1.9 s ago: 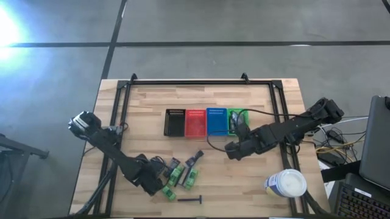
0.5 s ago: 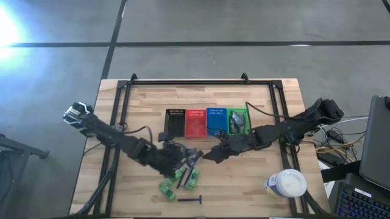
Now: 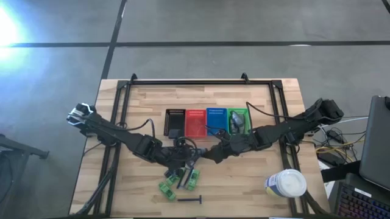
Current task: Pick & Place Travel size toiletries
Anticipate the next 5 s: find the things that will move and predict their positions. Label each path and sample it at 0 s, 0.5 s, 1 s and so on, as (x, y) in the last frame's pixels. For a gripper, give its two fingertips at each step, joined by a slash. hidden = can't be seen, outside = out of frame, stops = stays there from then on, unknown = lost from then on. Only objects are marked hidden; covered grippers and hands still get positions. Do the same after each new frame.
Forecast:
gray toiletry bottle: (197, 153) (198, 153) (198, 153) (201, 151) (212, 145) (239, 126) (236, 122) (234, 122) stops
robot's left gripper: (192, 146)/(192, 155) (195, 148)/(195, 157) (196, 146)/(196, 155) (196, 144)/(197, 153) (191, 142)/(192, 157) (174, 144)/(176, 157) (172, 145)/(175, 157) (172, 144)/(175, 156) (171, 149)/(173, 162) (171, 159)/(174, 171) (171, 161)/(174, 172)
robot's right gripper: (201, 155)/(206, 152) (199, 152)/(204, 150) (200, 153)/(204, 151) (200, 152)/(203, 151) (209, 147)/(211, 146) (245, 121)/(249, 121) (246, 118)/(250, 117) (240, 121)/(245, 120) (237, 125)/(247, 123) (232, 132)/(244, 129) (217, 150)/(227, 146)

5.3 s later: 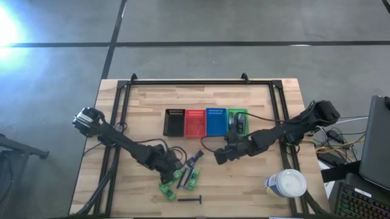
dark toiletry tube: (172, 167) (172, 167) (177, 160) (183, 152) (178, 119) (176, 122) stops
robot's left gripper: (170, 161)/(173, 172) (170, 162)/(172, 170) (173, 162)/(173, 165) (181, 150)/(182, 153) (177, 121)/(179, 122) (175, 120)/(178, 121) (173, 119)/(177, 120) (181, 124)/(188, 129) (191, 145)/(197, 154) (194, 151)/(199, 160) (197, 153)/(198, 155)
robot's right gripper: (214, 155)/(225, 150) (213, 156)/(223, 150) (214, 153)/(224, 148) (201, 151)/(209, 147) (205, 145)/(213, 142) (208, 145)/(217, 141) (209, 145)/(218, 141) (210, 146)/(219, 142) (221, 144)/(230, 140) (225, 146)/(234, 142) (225, 146)/(234, 141)

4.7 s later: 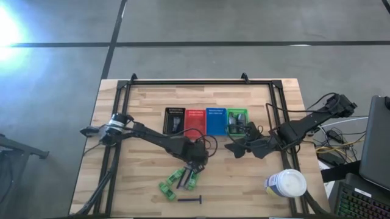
green toiletry bottle: (175, 176) (175, 176) (175, 176) (175, 176) (175, 176) (175, 176) (175, 176) (183, 155) (192, 129) (194, 121) (193, 125)
robot's left gripper: (195, 151)/(199, 159) (196, 149)/(196, 149) (177, 115)/(177, 116) (175, 116)/(180, 119) (173, 159)/(174, 165) (170, 173)/(174, 183) (172, 173)/(176, 183) (178, 168)/(181, 172) (195, 123)/(199, 124) (194, 121)/(200, 123) (193, 149)/(195, 157)
robot's right gripper: (225, 146)/(234, 142) (226, 145)/(235, 141) (226, 144)/(235, 139) (226, 142)/(235, 139) (226, 142)/(235, 139) (224, 149)/(233, 145) (223, 157)/(232, 151) (223, 156)/(232, 150) stops

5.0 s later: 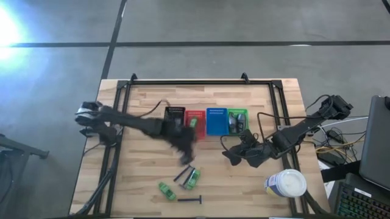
green toiletry bottle: (167, 192) (167, 192) (167, 192) hidden hidden (192, 132) (199, 120) (199, 125) stops
robot's left gripper: (193, 149)/(195, 157) (171, 179)/(165, 187) (170, 184)/(164, 193) (171, 185)/(165, 194) (168, 172)/(166, 178) (194, 129)/(198, 131) (194, 120)/(200, 120) (198, 134)/(203, 139) (187, 159)/(192, 166) (190, 172)/(194, 181) (197, 173)/(202, 182)

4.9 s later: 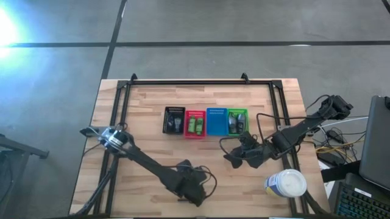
robot's left gripper: (198, 174)/(203, 183) (191, 174)/(196, 182) (192, 176)/(197, 184) (193, 179)/(196, 186) (195, 172)/(197, 177) (200, 131)/(204, 135) (198, 109)/(202, 110) (197, 120)/(201, 121) (193, 123)/(202, 125) (185, 153)/(189, 163) (180, 164)/(184, 173)
robot's right gripper: (224, 157)/(233, 151) (224, 155)/(234, 150) (224, 154)/(234, 151) (224, 154)/(234, 151) (225, 155)/(234, 152) (229, 151)/(240, 146) (242, 140)/(251, 133) (240, 132)/(251, 127) (239, 136)/(249, 131) stops

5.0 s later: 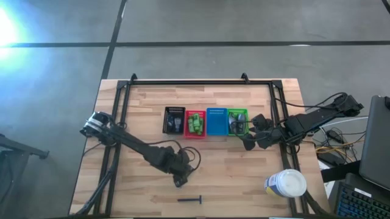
robot's left gripper: (180, 164)/(184, 173) (178, 169)/(180, 177) (175, 167)/(175, 175) (165, 164)/(165, 172) (161, 157)/(162, 165) (162, 157)/(162, 165) (162, 157)/(162, 165) (162, 157)/(163, 165) (162, 157)/(163, 165) (167, 157)/(168, 165) (167, 156)/(169, 164)
robot's right gripper: (239, 137)/(249, 130) (239, 140)/(248, 133) (225, 156)/(232, 148) (208, 184)/(213, 175) (204, 197)/(204, 183) (195, 208)/(194, 194) (195, 205)/(194, 195) (197, 201)/(197, 196) (204, 189)/(205, 187) (217, 138)/(218, 138) (217, 125)/(218, 125)

